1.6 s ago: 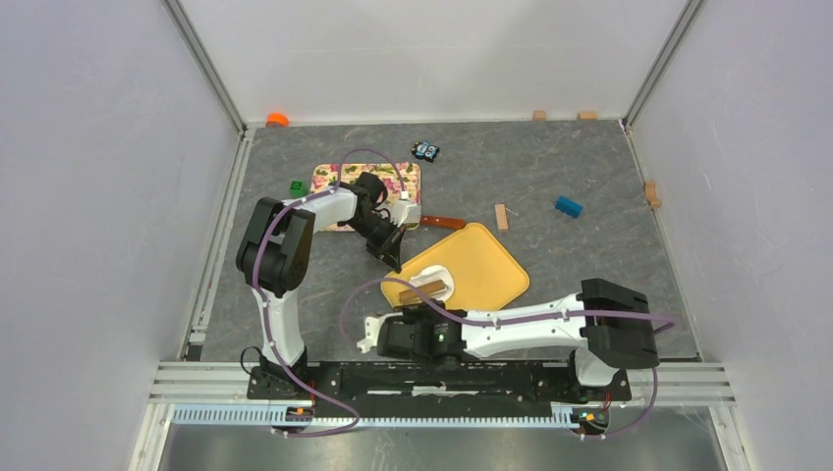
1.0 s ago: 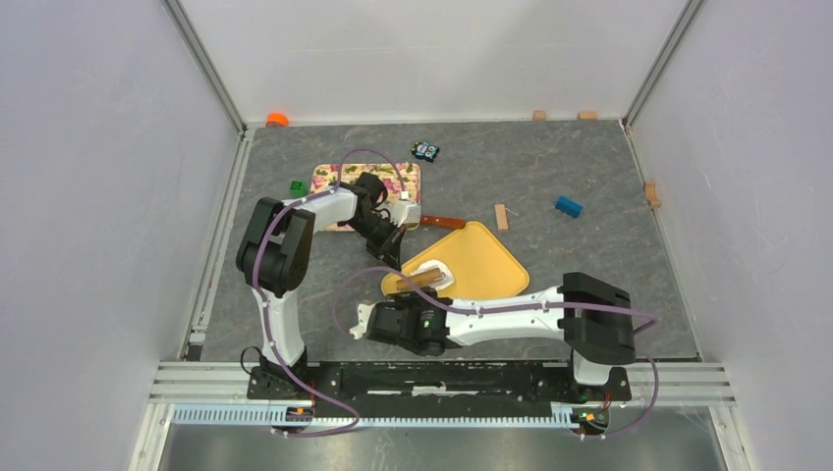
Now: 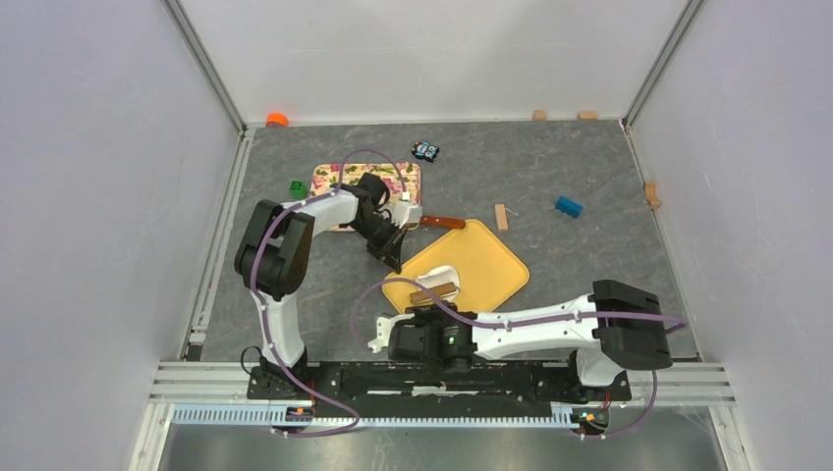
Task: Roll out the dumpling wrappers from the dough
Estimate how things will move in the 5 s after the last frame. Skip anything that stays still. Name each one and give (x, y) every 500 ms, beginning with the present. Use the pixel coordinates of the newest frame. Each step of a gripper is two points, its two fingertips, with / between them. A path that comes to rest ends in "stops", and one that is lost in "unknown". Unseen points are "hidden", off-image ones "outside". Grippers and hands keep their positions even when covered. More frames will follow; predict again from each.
yellow cutting board: (456, 272) (456, 272) (456, 272) (456, 272) (456, 272) (456, 272) (456, 271) (456, 269) (455, 272) (454, 284) (439, 292)
robot's right gripper: (444, 313)/(444, 302) (441, 302)/(441, 290) (438, 300)/(438, 289) (445, 306)/(445, 294) (453, 315)/(454, 304) (446, 306)/(446, 295) (442, 300)/(442, 289) (452, 316)/(452, 304) (458, 320)/(459, 309) (459, 283)/(464, 271) (466, 279)/(472, 268)

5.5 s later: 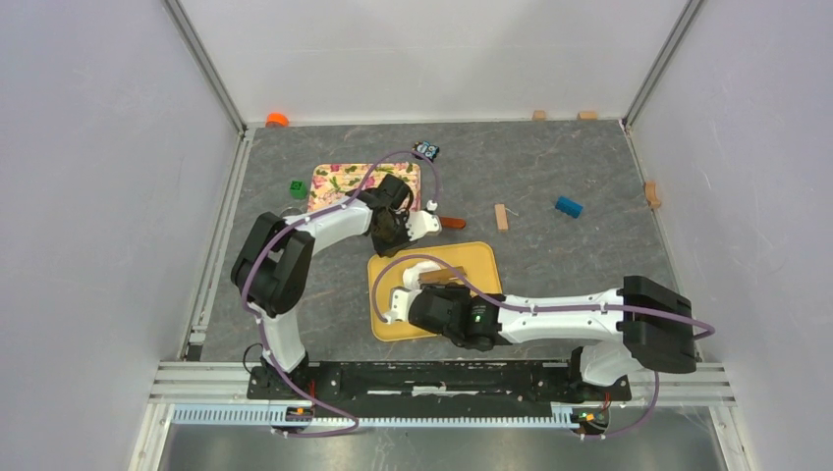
wooden dough roller: (444, 289) (431, 295) (424, 286) (420, 279) (421, 284) (420, 277) (421, 286) stops
robot's right gripper: (449, 296)/(450, 285) (437, 299)/(438, 288) (427, 290)/(427, 279) (427, 289)/(428, 278) (424, 288)/(425, 278) (420, 277)/(421, 266) (424, 292)/(425, 281) (424, 286)/(425, 275) (426, 284)/(428, 273) (430, 309)/(431, 298) (424, 287)/(425, 276)

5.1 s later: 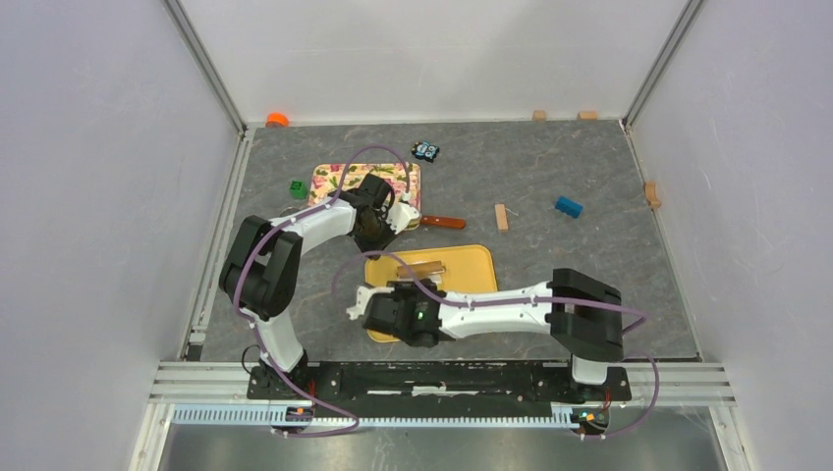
wooden dough roller: (422, 284) (425, 296) (427, 302) (428, 306) (427, 308) (426, 306) (427, 309) (423, 301) (424, 307) (428, 317) (427, 315)
robot's right gripper: (425, 293)/(426, 282) (434, 319)/(434, 308) (430, 313)/(430, 302) (424, 307)/(424, 296) (435, 327)/(434, 315) (422, 303)/(421, 292) (431, 324)/(431, 312) (425, 317)/(425, 305) (426, 319)/(426, 306) (433, 333)/(433, 320) (439, 342)/(439, 329)

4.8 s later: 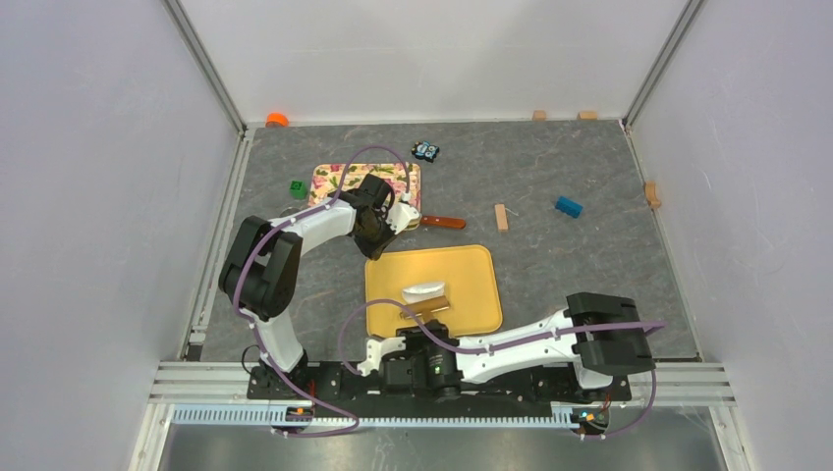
wooden dough roller: (429, 320) (425, 309) (420, 298) (419, 288) (418, 279) (418, 277) (417, 281) (419, 286) (422, 290) stops
robot's right gripper: (434, 335)/(434, 322) (444, 343)/(444, 330) (429, 323)/(432, 309) (425, 292)/(426, 280) (422, 285)/(422, 274) (429, 296)/(429, 284) (420, 285)/(418, 274) (426, 294)/(424, 283) (426, 293)/(424, 281) (424, 287)/(422, 276) (431, 307)/(429, 294)

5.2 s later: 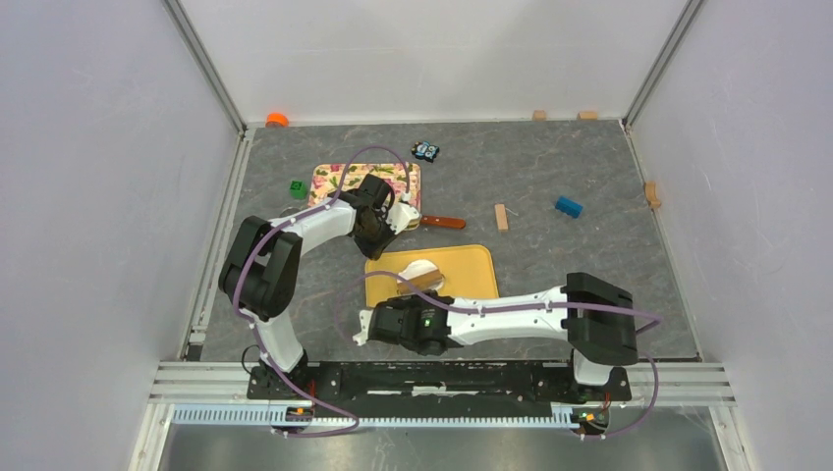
wooden dough roller: (424, 295) (423, 293) (422, 290) (423, 293) (425, 300) (428, 307) (428, 309) (428, 310) (430, 311) stops
robot's right gripper: (433, 306)/(431, 294) (424, 295)/(423, 282) (434, 318)/(431, 304) (432, 314)/(430, 300) (426, 301)/(424, 288) (436, 324)/(433, 310) (422, 298)/(419, 284) (441, 333)/(438, 317) (440, 334)/(437, 316) (433, 319)/(432, 300) (446, 342)/(445, 323)

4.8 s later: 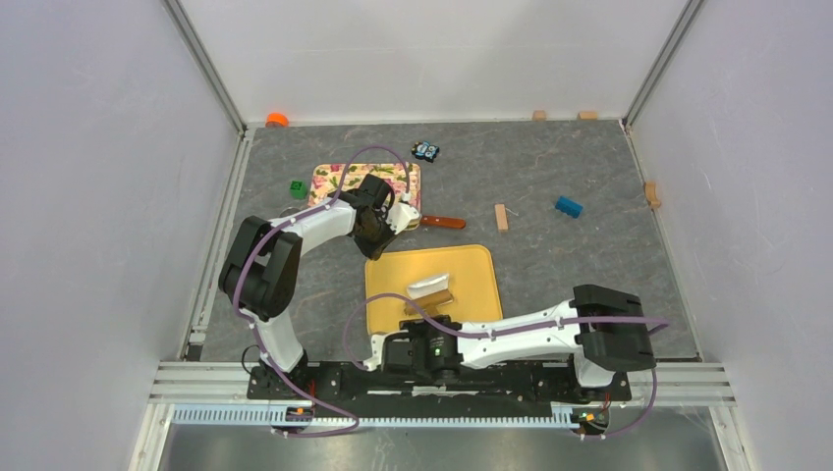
wooden dough roller: (433, 315) hidden hidden hidden (523, 215) (539, 199) (549, 188) (551, 185) stops
robot's left gripper: (378, 258)/(379, 258) (378, 258)/(379, 258) (378, 258)/(378, 258) (378, 258)/(378, 258) (378, 258)/(378, 258) (381, 254)/(390, 271) (313, 201)/(334, 214) (284, 212)/(288, 213) (278, 212)/(282, 213) (272, 207)/(281, 209) (284, 219)/(284, 219)
robot's right gripper: (443, 338)/(441, 319) (446, 341)/(447, 325) (432, 280)/(438, 267) (506, 218)/(516, 211) (527, 226)/(536, 219) (513, 242)/(540, 221) (485, 220)/(519, 202) (476, 224)/(506, 210) (470, 234)/(498, 218) (467, 239)/(495, 221) (465, 246)/(491, 230)

